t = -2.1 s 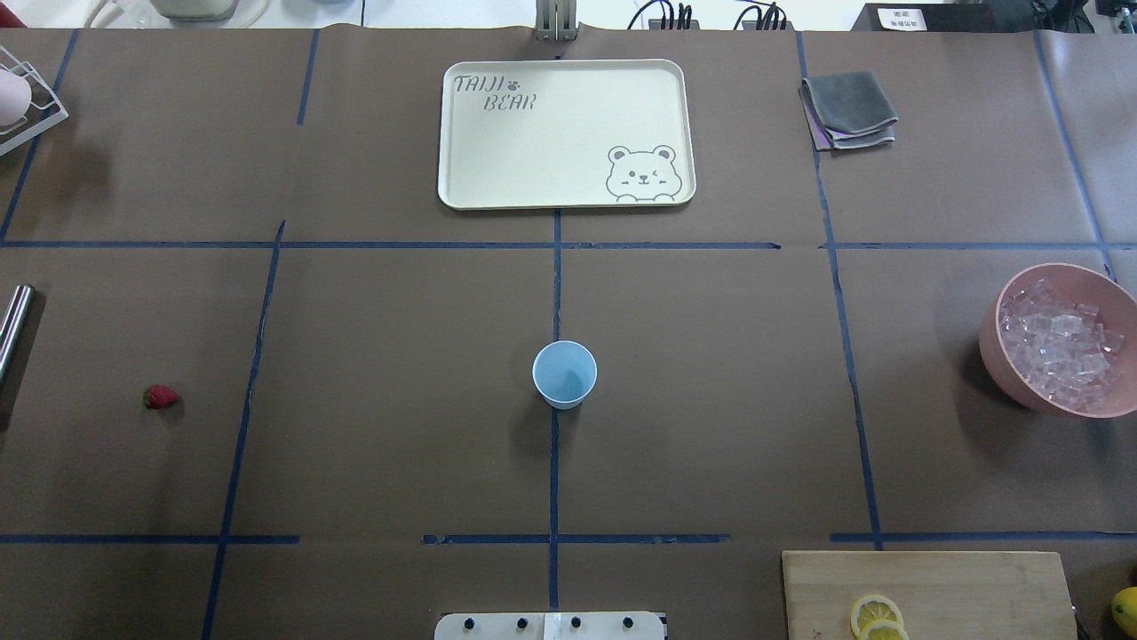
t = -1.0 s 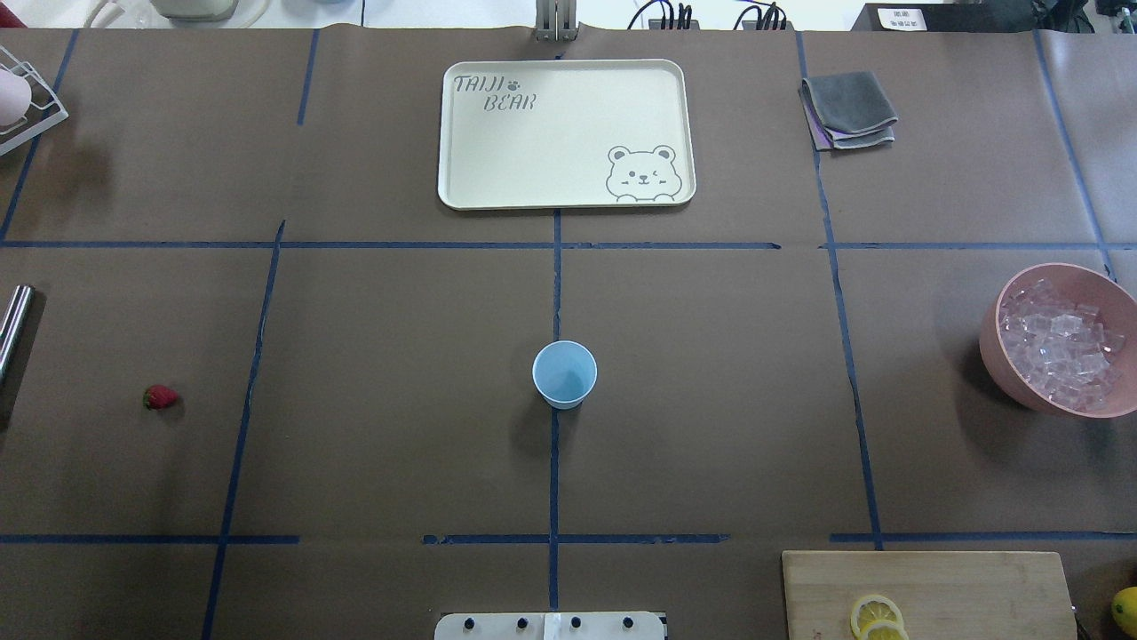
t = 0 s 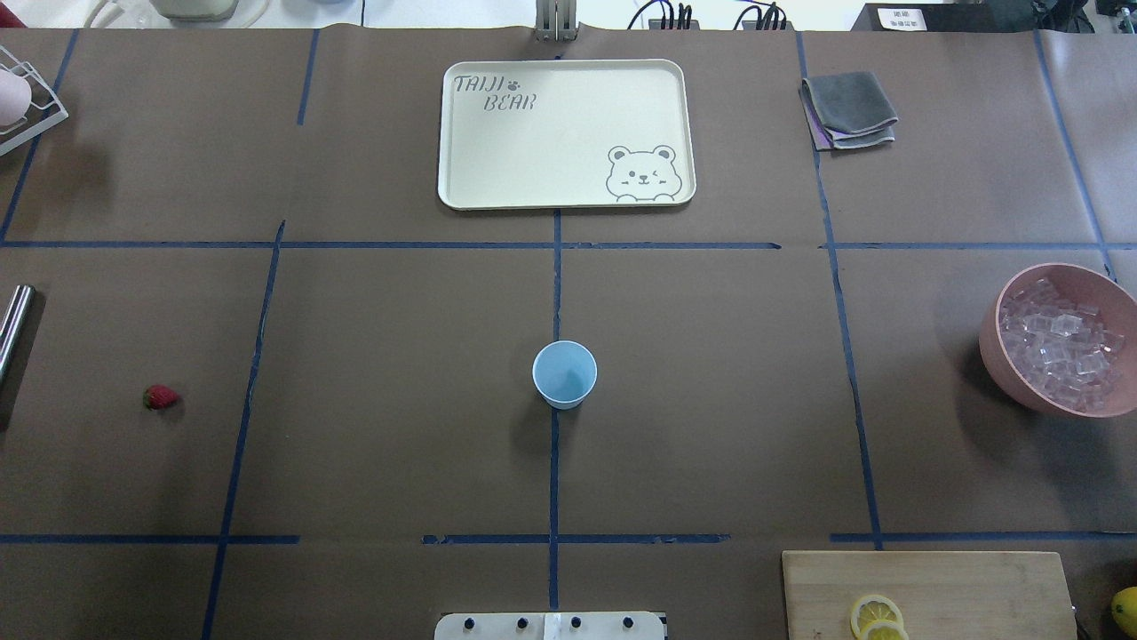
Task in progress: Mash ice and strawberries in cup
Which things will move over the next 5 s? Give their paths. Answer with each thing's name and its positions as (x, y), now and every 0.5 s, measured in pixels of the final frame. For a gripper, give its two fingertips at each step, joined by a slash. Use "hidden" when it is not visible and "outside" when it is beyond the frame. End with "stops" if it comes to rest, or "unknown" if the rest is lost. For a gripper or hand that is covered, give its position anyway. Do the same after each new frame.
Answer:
robot's right gripper: outside (1129, 334)/outside (1113, 348)/outside (1093, 360)/(1135, 350) (1079, 358)/(1115, 349) (1075, 359)/(1111, 350) (1076, 363)/(1112, 354) (1074, 368)/(1110, 358) (1074, 369)/(1110, 359) (1074, 368)/(1110, 359) (1081, 368)/(1100, 363)

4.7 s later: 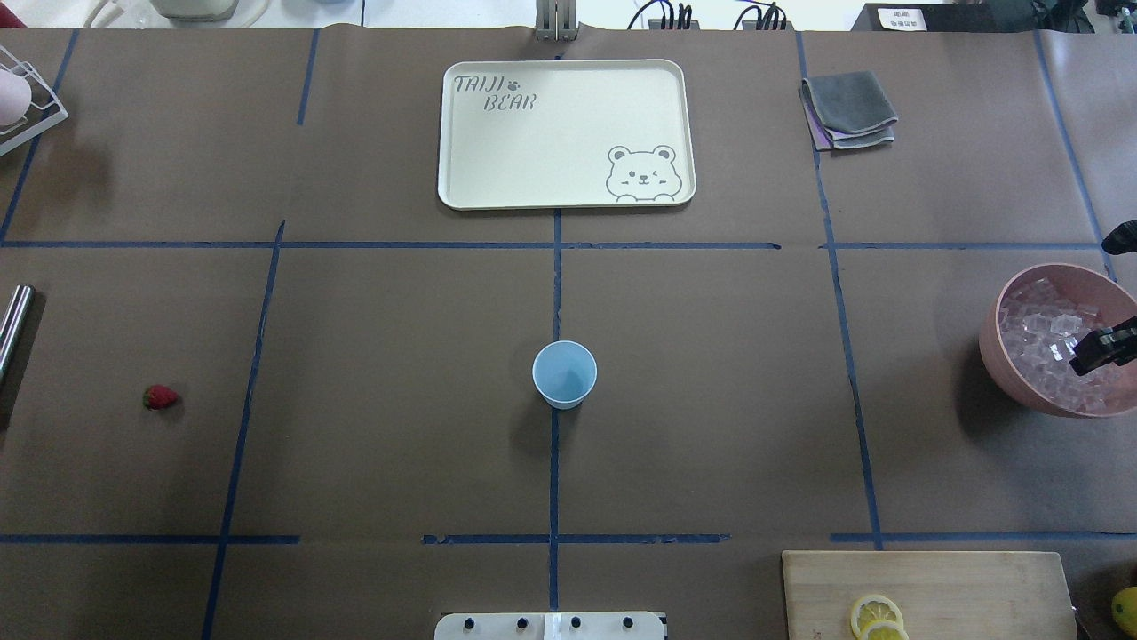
clear ice cube: (1087, 372) (1087, 372) (1039, 333) (984, 290) (921, 255) (780, 295) (639, 335) (567, 363) (561, 368) stops
robot's right gripper: (1075, 368)/(1107, 360) (1081, 367)/(1099, 362) (1108, 355)/(1127, 350) (1082, 285)/(1104, 280) (891, 253)/(914, 250) (679, 306)/(703, 307) (572, 348)/(594, 350) (554, 364)/(576, 365) (552, 366)/(574, 367) (534, 364)/(593, 366) (526, 333)/(604, 338)

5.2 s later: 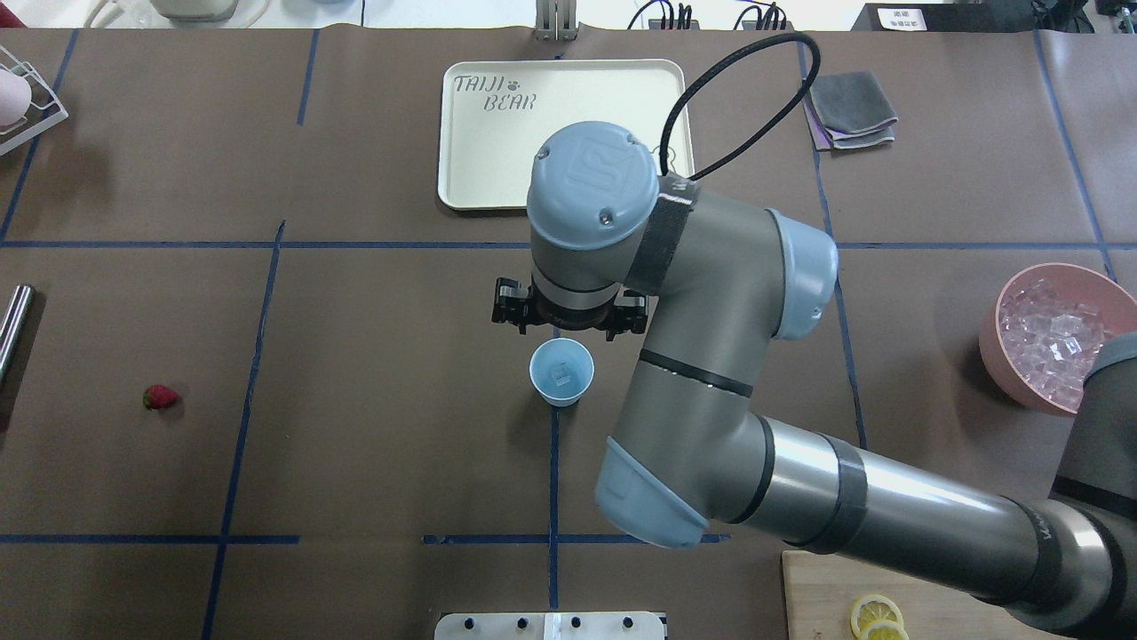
robot's right gripper: (543, 311)/(623, 319) (678, 276)/(758, 289) (834, 277)/(917, 282) (994, 270)/(1078, 261) (1033, 279)/(1111, 269) (1051, 290)/(1125, 283) (1056, 302)/(1122, 297) (1049, 311)/(1105, 307) (1037, 324)/(1087, 318) (1041, 327)/(1088, 322) (1045, 327)/(1079, 323)

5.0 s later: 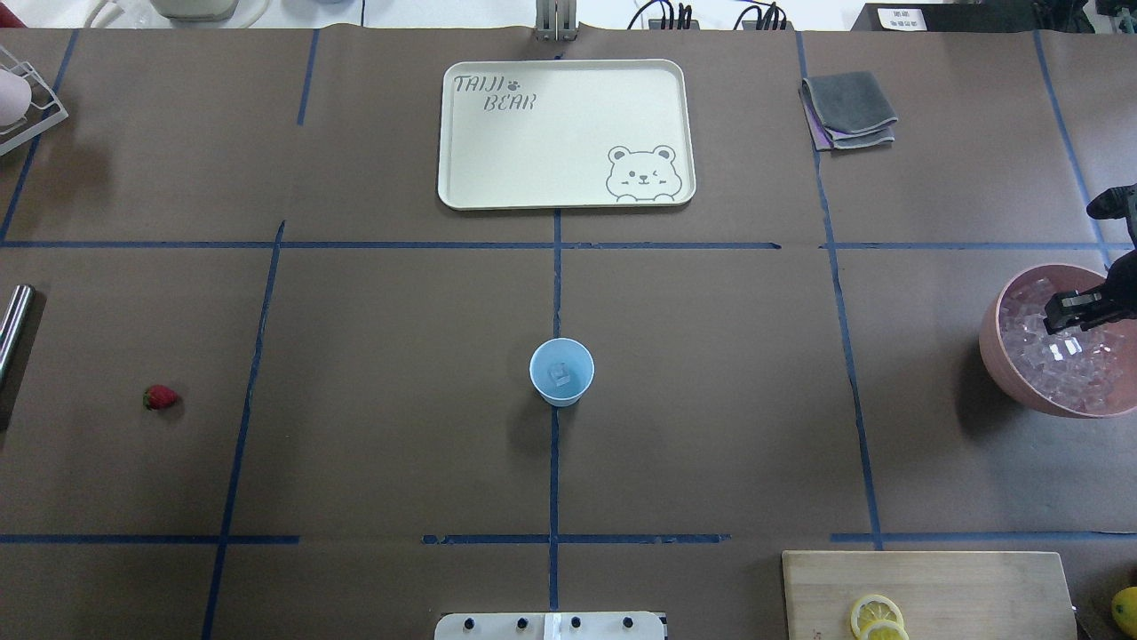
clear ice cube: (1054, 331) (1066, 326) (1025, 307) (950, 279) (867, 269) (703, 331) (594, 361) (567, 368) (558, 367) (557, 369) (559, 378)
robot's right gripper: (1046, 327)/(1078, 323) (1058, 321)/(1080, 319) (1083, 282)/(1107, 278) (990, 245)/(1012, 242) (810, 276)/(832, 274) (656, 344)/(680, 343) (579, 363)/(602, 362) (559, 366)/(583, 364) (547, 361)/(570, 360) (539, 361)/(579, 359) (528, 347)/(599, 345)

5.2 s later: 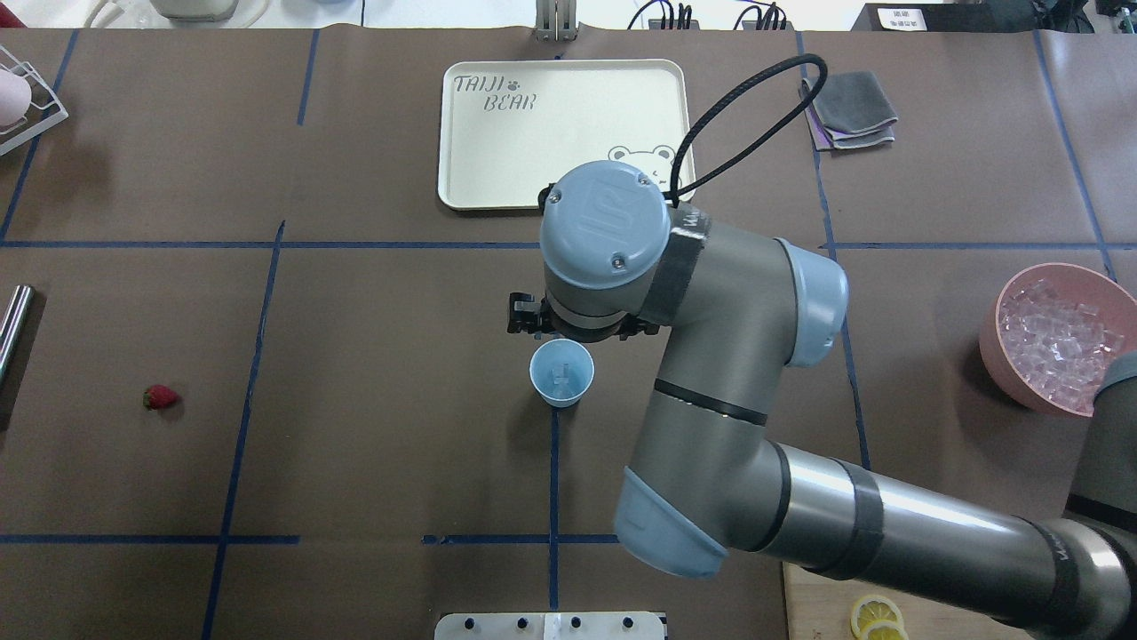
robot's right gripper: (543, 331)/(619, 331) (691, 255)/(773, 260) (874, 231)/(954, 238) (1017, 254)/(1095, 249) (1061, 293)/(1131, 287) (1060, 317)/(1126, 312) (1037, 336)/(1098, 328) (1039, 348)/(1094, 341) (1037, 356)/(1084, 349) (1037, 360)/(1082, 353) (1039, 359)/(1072, 354)

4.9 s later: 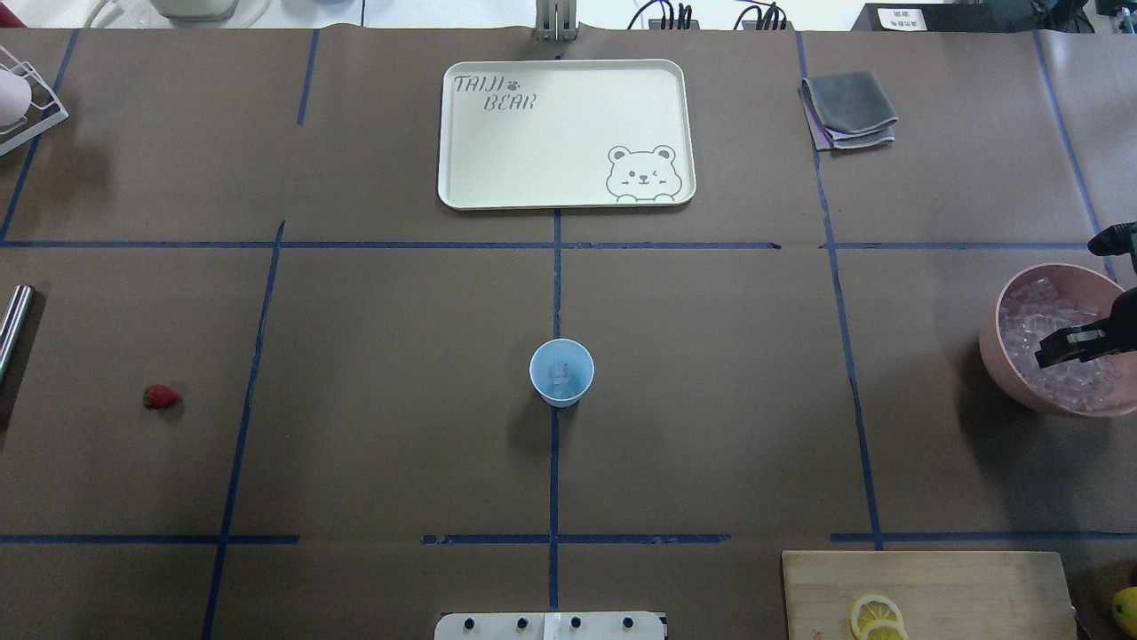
clear ice cube: (1054, 361) (1056, 359) (1055, 348) (1015, 307) (878, 284) (626, 335) (575, 350) (562, 358) (562, 363) stops
robot's right gripper: (1037, 359)/(1076, 354) (1045, 356)/(1063, 354) (1045, 342)/(1064, 339) (979, 291)/(1000, 288) (795, 293)/(816, 290) (621, 333)/(643, 332) (557, 352)/(578, 351) (552, 356)/(573, 356) (543, 358)/(584, 358) (526, 357)/(599, 356) (546, 307)/(623, 308)

